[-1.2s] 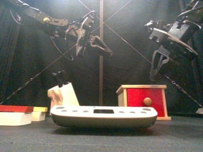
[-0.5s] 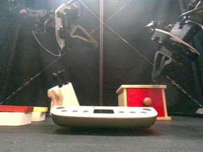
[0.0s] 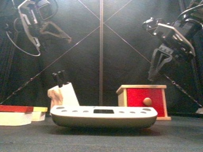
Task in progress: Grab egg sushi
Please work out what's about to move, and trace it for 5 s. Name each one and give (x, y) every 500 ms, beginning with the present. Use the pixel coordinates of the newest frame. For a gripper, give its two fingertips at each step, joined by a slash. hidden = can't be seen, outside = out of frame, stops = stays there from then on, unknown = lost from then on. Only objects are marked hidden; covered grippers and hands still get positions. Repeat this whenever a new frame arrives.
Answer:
robot's left gripper: (64, 34)/(64, 34) (48, 35)/(48, 35) (40, 51)/(35, 46) (34, 64)/(23, 55) (33, 77)/(24, 71) (30, 90)/(18, 84) (31, 96)/(20, 92) (31, 98)/(20, 95) (33, 98)/(22, 94) (33, 100)/(23, 97) (33, 100)/(24, 97)
robot's right gripper: (152, 73)/(153, 73) (130, 57)/(131, 57) (125, 53)/(125, 54) (122, 57)/(122, 58) (122, 56)/(123, 57) (123, 58)/(123, 59) (123, 59)/(123, 60) (123, 59)/(123, 60) stops

